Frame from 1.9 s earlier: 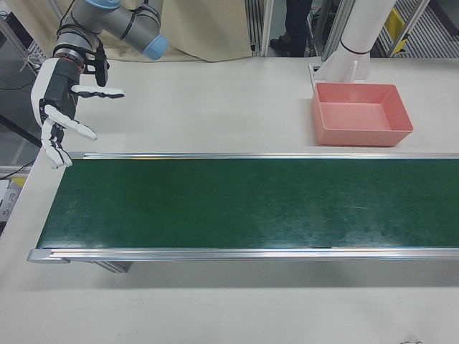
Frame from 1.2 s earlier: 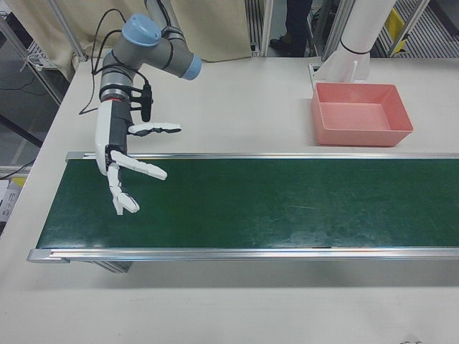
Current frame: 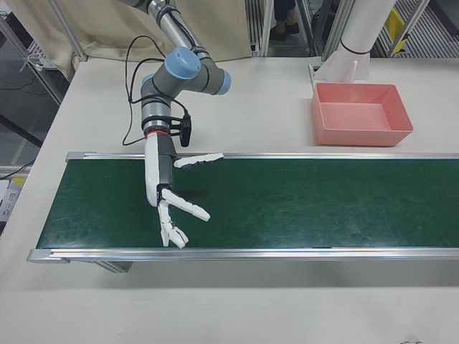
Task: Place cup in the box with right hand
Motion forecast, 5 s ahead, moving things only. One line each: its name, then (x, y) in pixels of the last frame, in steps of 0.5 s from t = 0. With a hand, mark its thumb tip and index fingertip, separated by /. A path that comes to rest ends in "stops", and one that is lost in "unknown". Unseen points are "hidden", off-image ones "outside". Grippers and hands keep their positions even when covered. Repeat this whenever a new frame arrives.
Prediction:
blue plastic cup: hidden hidden (458, 202) (443, 201) (412, 198) (381, 196) (345, 194) (305, 194) (268, 194) (232, 193) (217, 183)
white five-fingered robot hand: (223, 156)/(209, 218) (228, 160)/(214, 219) (233, 164)/(218, 220) (236, 165)/(222, 220) (238, 164)/(224, 220) (239, 163)/(227, 221) (241, 166)/(229, 221) (244, 172)/(232, 221) (241, 173)/(228, 220) (236, 171)/(221, 217) (242, 159)/(230, 205)

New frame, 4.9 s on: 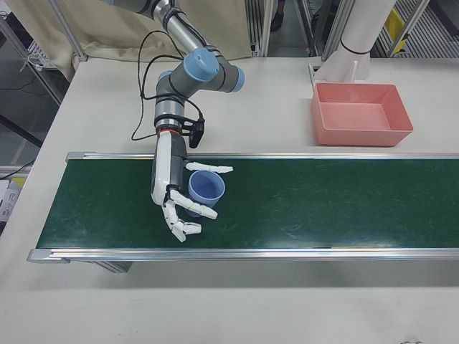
blue plastic cup: (205, 193) (253, 153) (300, 113) (332, 90) (347, 84) (363, 78) (364, 101) (366, 123) (370, 130) stops
white five-fingered robot hand: (232, 169)/(217, 216) (272, 130)/(269, 173) (312, 90)/(321, 130) (338, 68)/(354, 105) (351, 63)/(367, 96) (364, 58)/(381, 87) (369, 56)/(385, 90) (373, 55)/(390, 93) (361, 54)/(374, 94) (288, 66)/(288, 111) (195, 81)/(180, 132)

